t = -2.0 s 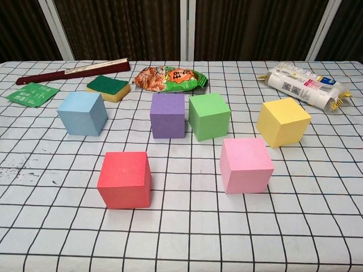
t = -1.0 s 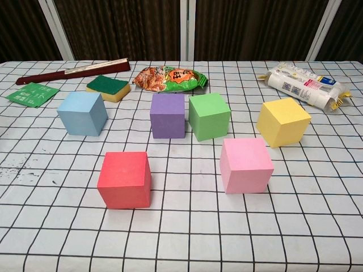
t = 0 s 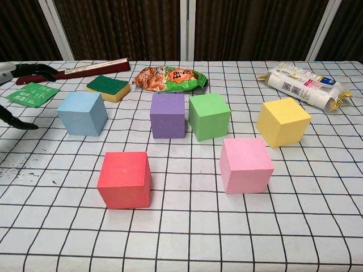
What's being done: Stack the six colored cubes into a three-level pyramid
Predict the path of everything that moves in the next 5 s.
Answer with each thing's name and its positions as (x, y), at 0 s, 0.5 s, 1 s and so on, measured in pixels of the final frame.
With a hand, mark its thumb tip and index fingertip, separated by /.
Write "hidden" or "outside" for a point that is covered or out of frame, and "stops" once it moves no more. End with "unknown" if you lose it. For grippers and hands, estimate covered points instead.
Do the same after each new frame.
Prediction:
light blue cube: (83, 113) (83, 113) (82, 114) (95, 111) (111, 111) (130, 116) (135, 115) (138, 115) stops
left robot hand: (38, 128)/(55, 80) (62, 124)/(79, 85) (69, 122)/(78, 93) (84, 118)/(88, 89) (102, 118)/(103, 90) (123, 122)/(121, 95) (129, 122)/(126, 94) (132, 121)/(129, 94) (133, 121)/(130, 93) (134, 122)/(130, 94) (135, 124)/(131, 96)

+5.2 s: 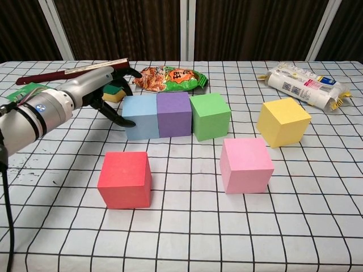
green cube: (209, 116) (209, 116) (209, 116) (209, 116) (209, 116) (209, 116) (209, 116) (209, 116) (212, 115) (216, 112) (215, 108)
left robot hand: (135, 125)/(132, 96) (134, 124)/(135, 93) (114, 116)/(119, 77) (49, 95)/(54, 48) outside outside outside outside outside outside outside
right robot hand: outside outside outside outside (286, 110)/(245, 54) (245, 128)/(205, 79) (228, 128)/(199, 84) (219, 126)/(200, 90) (218, 124)/(205, 93) (222, 119)/(213, 90) (220, 116)/(213, 87)

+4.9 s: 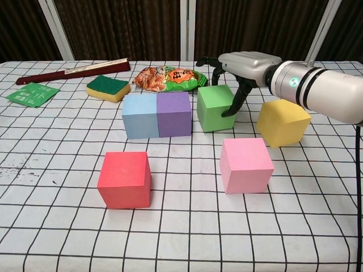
green cube: (217, 108) (211, 109) (207, 111) (204, 112) (204, 112) (204, 112) (204, 112) (205, 113) (204, 112) stops
right robot hand: (222, 116)/(214, 87) (215, 117)/(210, 88) (210, 118)/(206, 90) (207, 118)/(203, 90) (207, 119)/(203, 91) (207, 119)/(203, 91) (207, 119)/(203, 91) (208, 120)/(204, 91) (206, 119)/(203, 91) (204, 120)/(202, 91) (203, 120)/(200, 92)

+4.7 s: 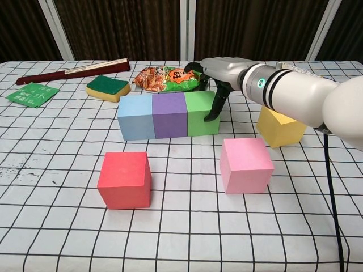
light blue cube: (136, 117) (135, 117) (134, 117) (134, 117) (134, 117) (134, 117) (133, 118) (128, 118) (124, 118) stops
purple cube: (170, 116) (168, 116) (168, 116) (168, 116) (168, 116) (168, 116) (166, 116) (162, 117) (158, 118) stops
green cube: (202, 113) (201, 113) (200, 113) (200, 113) (200, 113) (200, 113) (199, 113) (195, 115) (192, 117) stops
right robot hand: (204, 120)/(201, 92) (202, 121)/(199, 92) (201, 121)/(197, 92) (201, 123)/(194, 92) (205, 115)/(194, 78) (227, 98)/(219, 62) (217, 101)/(211, 70) (210, 105)/(204, 75) (208, 106)/(202, 77) (212, 104)/(205, 74) (211, 106)/(201, 72)

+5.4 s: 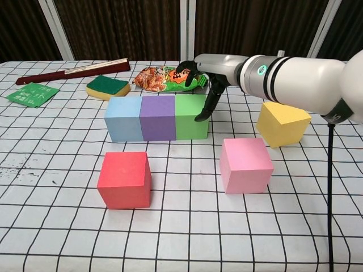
right robot hand: (195, 120)/(187, 86) (193, 119)/(189, 94) (195, 116)/(192, 94) (195, 116)/(193, 93) (194, 117)/(192, 94) (193, 118)/(191, 95) (192, 118)/(190, 96) (192, 118)/(186, 87) (206, 107)/(199, 72) (218, 103)/(214, 70) (214, 112)/(211, 83)

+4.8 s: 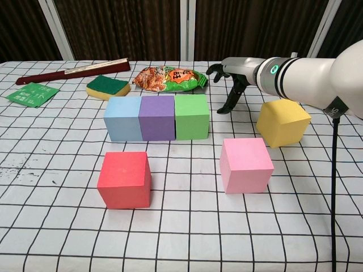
left robot hand: outside outside outside outside outside outside outside (37, 181)/(63, 122) (59, 189)/(80, 133) (88, 192)/(102, 140) (103, 196)/(113, 148)
right robot hand: (217, 112)/(215, 82) (210, 112)/(206, 84) (209, 113)/(205, 85) (211, 107)/(207, 78) (226, 94)/(217, 58) (255, 139)/(228, 83) (274, 149)/(239, 81) (286, 145)/(252, 74) (300, 150)/(265, 78) (312, 152)/(278, 81) (319, 151)/(286, 81)

